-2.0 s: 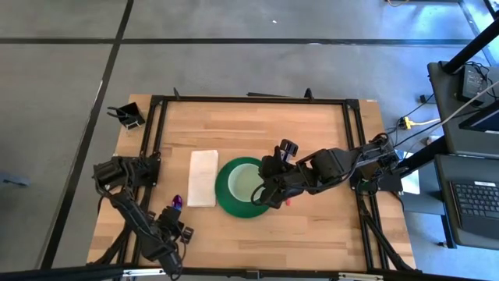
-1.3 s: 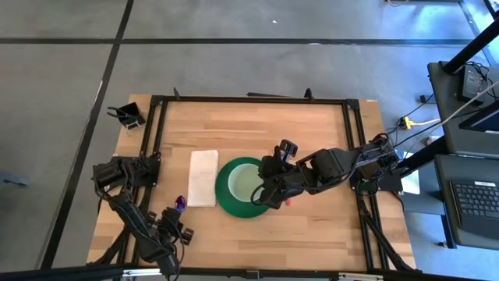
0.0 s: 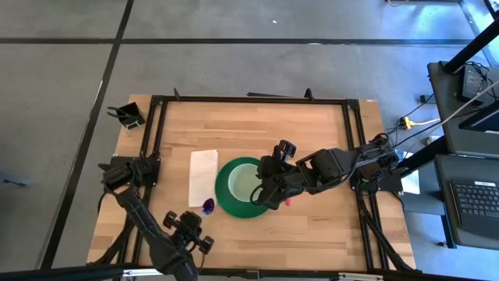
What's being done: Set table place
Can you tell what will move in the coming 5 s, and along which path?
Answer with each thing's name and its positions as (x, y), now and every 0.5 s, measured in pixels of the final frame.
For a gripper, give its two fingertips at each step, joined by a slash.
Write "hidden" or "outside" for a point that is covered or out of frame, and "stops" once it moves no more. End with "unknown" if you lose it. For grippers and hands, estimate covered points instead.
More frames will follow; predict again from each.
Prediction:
iridescent metal spoon: (196, 219) (223, 195) (232, 172) (231, 181) (231, 183) (235, 180) (237, 183) stops
robot's left gripper: (200, 221)/(200, 221) (223, 201)/(224, 201) (238, 172)/(238, 172) (234, 181)/(234, 181) (233, 185)/(233, 185) (237, 180)/(237, 181) (237, 186)/(237, 186) (242, 184)/(242, 185) (244, 182)/(245, 186) (245, 178)/(245, 180) (221, 150)/(221, 150)
robot's right gripper: (256, 176)/(261, 164) (260, 169)/(263, 158) (289, 152)/(291, 140) (298, 149)/(300, 137) (297, 149)/(300, 137) (294, 151)/(297, 139) (294, 151)/(296, 140) (294, 151)/(297, 139) (294, 151)/(297, 139) (295, 152)/(297, 140) (321, 150)/(322, 138)

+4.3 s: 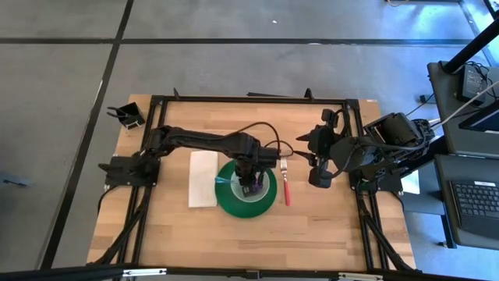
robot's left gripper: (246, 181)/(247, 184) (244, 168)/(244, 169) (198, 128)/(198, 129) (192, 131)/(192, 132) (179, 136)/(179, 136) (192, 154)/(191, 154) (182, 153)/(182, 153) (189, 156)/(189, 157) (190, 157)/(190, 157) (196, 159)/(196, 160) (197, 159)/(196, 160)
robot's right gripper: (294, 152)/(297, 140) (304, 159)/(305, 147) (338, 149)/(336, 136) (333, 158)/(329, 147) (338, 166)/(333, 156) (338, 165)/(333, 157) (335, 159)/(332, 151) (325, 165)/(323, 158) (317, 171)/(315, 165) stops

